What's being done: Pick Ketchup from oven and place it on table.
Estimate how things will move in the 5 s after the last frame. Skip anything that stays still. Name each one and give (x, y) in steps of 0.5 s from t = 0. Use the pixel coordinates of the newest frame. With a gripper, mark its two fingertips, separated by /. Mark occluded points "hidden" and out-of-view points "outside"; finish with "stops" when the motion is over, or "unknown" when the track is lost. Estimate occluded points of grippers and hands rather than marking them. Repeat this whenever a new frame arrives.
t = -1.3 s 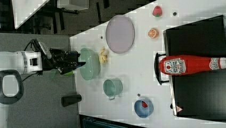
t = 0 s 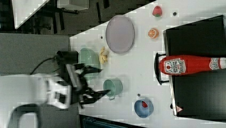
red ketchup bottle: (191, 65) (191, 65) (190, 64) (189, 63) (150, 58) (102, 51) (93, 56) (116, 63) (136, 69) (140, 74) (140, 74)
black robot gripper: (102, 70)/(111, 91) (155, 63)/(159, 87) (177, 58)/(178, 82) (176, 54)/(175, 75) (139, 52)/(141, 69) (93, 49)/(99, 63) (86, 54)/(94, 66) (109, 61)/(116, 71) (128, 66)/(133, 77) (117, 67)/(123, 79) (88, 57)/(95, 70)

